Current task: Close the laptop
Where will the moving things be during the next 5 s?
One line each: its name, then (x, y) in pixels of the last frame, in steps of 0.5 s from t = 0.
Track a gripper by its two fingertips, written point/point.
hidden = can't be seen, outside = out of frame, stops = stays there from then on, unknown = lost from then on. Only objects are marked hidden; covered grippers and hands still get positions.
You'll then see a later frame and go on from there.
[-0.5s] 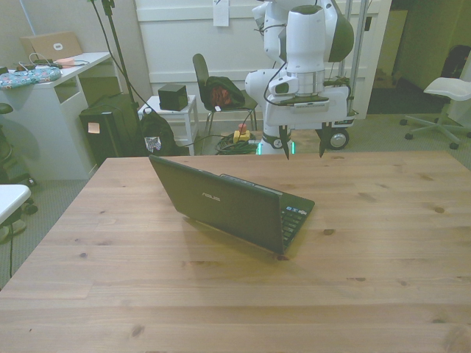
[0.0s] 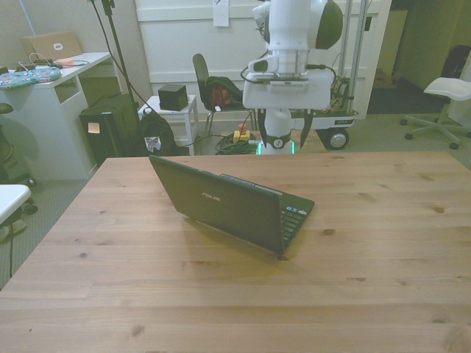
black ASUS laptop: (234, 205) (234, 205) (234, 205) (234, 205) (234, 205) (234, 205) (234, 205) (234, 205) (237, 204) (243, 202) (248, 199)
gripper: (270, 147)/(302, 147) (214, 109)/(250, 112) (146, 114)/(180, 119) (133, 163)/(164, 170) (175, 200)/(211, 206) (189, 196)/(221, 202) (183, 191)/(207, 197) (189, 194)/(199, 196) (197, 193)/(197, 193) (241, 180)/(241, 180) (269, 181)/(269, 181)

